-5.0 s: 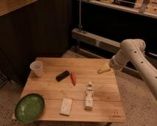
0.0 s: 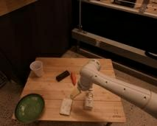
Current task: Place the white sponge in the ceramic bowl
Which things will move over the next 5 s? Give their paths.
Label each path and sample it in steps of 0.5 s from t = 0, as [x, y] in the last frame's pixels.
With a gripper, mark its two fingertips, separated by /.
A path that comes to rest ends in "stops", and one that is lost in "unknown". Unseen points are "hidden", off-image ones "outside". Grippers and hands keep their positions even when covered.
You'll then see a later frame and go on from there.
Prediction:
white sponge: [66, 107] [66, 107] [66, 107] [66, 107] [66, 107] [66, 106] [67, 106] [67, 106] [68, 105] stops
robot's right gripper: [73, 96]/[89, 87] [72, 98]/[87, 88] [68, 100]/[85, 91] [66, 101]/[83, 95] [61, 106]/[79, 97] [58, 108]/[75, 98] [54, 111]/[71, 99] [56, 109]/[73, 99] [58, 107]/[74, 99] [63, 105]/[71, 102] [67, 104]/[68, 103]

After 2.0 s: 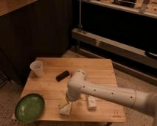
white sponge: [66, 107] [66, 106] [67, 106] [67, 106] [68, 105] [68, 105] [69, 105] [66, 104] [63, 103] [59, 103] [56, 102]
robot's right gripper: [61, 106]/[79, 97] [58, 108]/[75, 98] [54, 111]/[71, 99] [56, 109]/[73, 99] [58, 107]/[74, 99] [63, 105]/[71, 102] [67, 104]/[68, 103] [67, 103]/[68, 102] [68, 100]/[69, 100] [69, 98]/[70, 97] [68, 96]/[69, 96]

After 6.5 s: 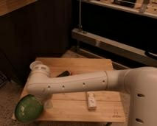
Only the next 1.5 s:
white sponge: [47, 100] [41, 103] [41, 103] [37, 107]
robot's right gripper: [45, 99]/[46, 98] [38, 104]/[45, 99] [33, 107]/[49, 95] [31, 109]/[46, 96]

